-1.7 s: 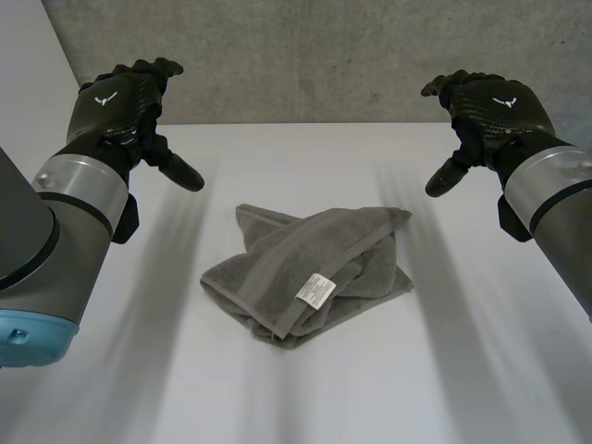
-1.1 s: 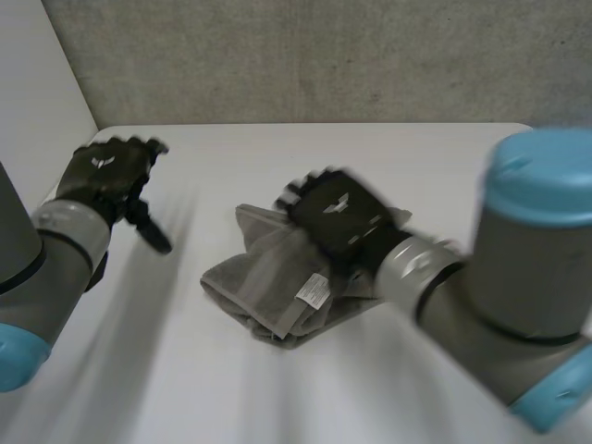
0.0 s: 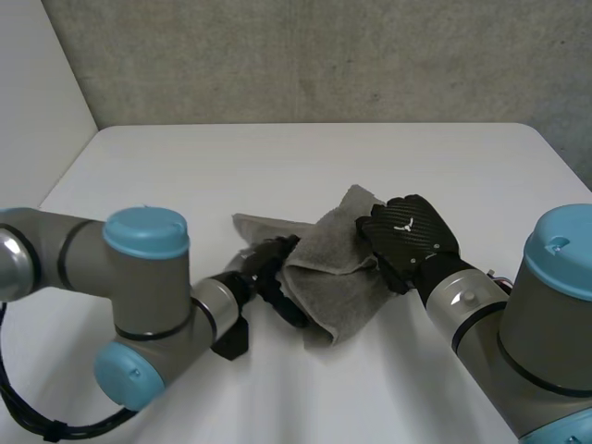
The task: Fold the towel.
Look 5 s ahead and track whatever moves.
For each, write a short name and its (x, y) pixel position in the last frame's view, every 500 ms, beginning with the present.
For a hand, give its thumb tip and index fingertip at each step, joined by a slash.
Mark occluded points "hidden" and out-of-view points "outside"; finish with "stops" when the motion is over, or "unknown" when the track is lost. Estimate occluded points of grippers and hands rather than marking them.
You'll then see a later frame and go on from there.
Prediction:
gray towel: (328, 265) (358, 265) (387, 266) (380, 255) (364, 241) (344, 235) (322, 232) (301, 228) (302, 230) stops
left hand: (302, 323)/(297, 241) (323, 351)/(325, 266) (343, 378)/(353, 291) (299, 298)/(316, 229) (239, 191)/(262, 144) (217, 201)/(246, 156) (206, 240)/(238, 192) (194, 279)/(230, 228) (206, 266)/(228, 228) (214, 260)/(227, 233) (216, 265)/(228, 246)
right hand: (392, 282)/(365, 248) (444, 240)/(423, 210) (496, 198)/(480, 171) (511, 174)/(492, 147) (515, 154)/(493, 126) (499, 172)/(477, 145) (477, 200)/(458, 174) (455, 228)/(438, 203) (459, 233)/(443, 208) (461, 236)/(446, 211) (462, 238)/(447, 212)

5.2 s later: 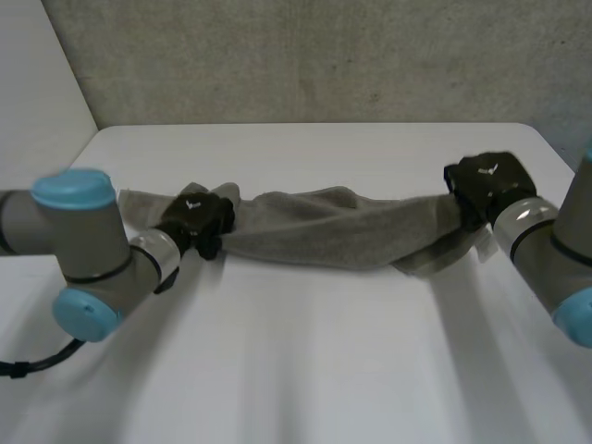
gray towel: (303, 228) (333, 165) (310, 116) (308, 155) (306, 195) (304, 219) (300, 221) (302, 217) (312, 205) (322, 192) (325, 211)
left hand: (214, 251)/(228, 230) (154, 81)/(174, 49) (125, 14)/(143, 0) (137, 112)/(155, 93) (149, 210)/(168, 186) (150, 273)/(169, 245) (135, 284)/(153, 251) (116, 264)/(134, 232) (93, 199)/(109, 174) (69, 134)/(84, 115) (92, 153)/(109, 121)
right hand: (467, 220)/(453, 194) (553, 63)/(531, 26) outside outside outside (469, 234)/(457, 208) (474, 235)/(463, 210) (495, 216)/(484, 192) (538, 165)/(527, 142) (581, 114)/(570, 91) (570, 140)/(557, 109)

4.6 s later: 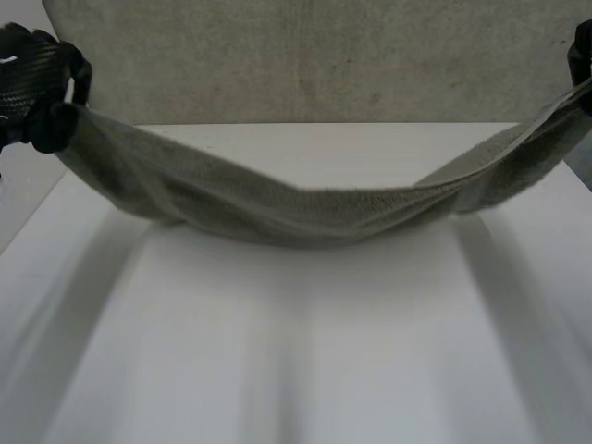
gray towel: (324, 190) (325, 217) (327, 244) (328, 271) (328, 272) (345, 274) (374, 275) (377, 277) (374, 279) (370, 280) (364, 282)
left hand: (65, 121)/(79, 104) (99, 161)/(117, 126) (133, 201)/(156, 148) (167, 241)/(194, 170) (167, 270)/(193, 190) (168, 283)/(194, 198) (170, 284)/(196, 199) (209, 285)/(233, 220) (259, 287)/(279, 247) (291, 301)/(311, 278) (273, 339)/(299, 302)
right hand: (589, 104)/(579, 81) (565, 149)/(552, 116) (541, 195)/(525, 150) (517, 241)/(498, 185) (512, 295)/(494, 254) (466, 289)/(446, 255) (392, 242)/(368, 211) (405, 261)/(377, 216) (439, 296)/(408, 233) (465, 331)/(431, 255) (470, 343)/(441, 285)

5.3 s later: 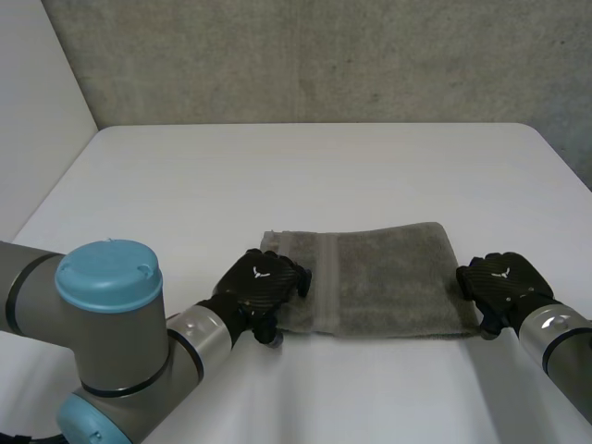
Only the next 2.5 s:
gray towel: (364, 282) (364, 282) (370, 281) (330, 285) (320, 290) (321, 291)
left hand: (275, 340)/(302, 294) (262, 318)/(284, 247) (258, 299)/(280, 221) (246, 250)/(258, 166) (282, 303)/(298, 224) (290, 267)/(311, 168)
right hand: (487, 334)/(465, 294) (475, 333)/(458, 284) (488, 304)/(470, 268) (332, 335)/(299, 296) (353, 315)/(317, 243) (380, 240)/(353, 148)

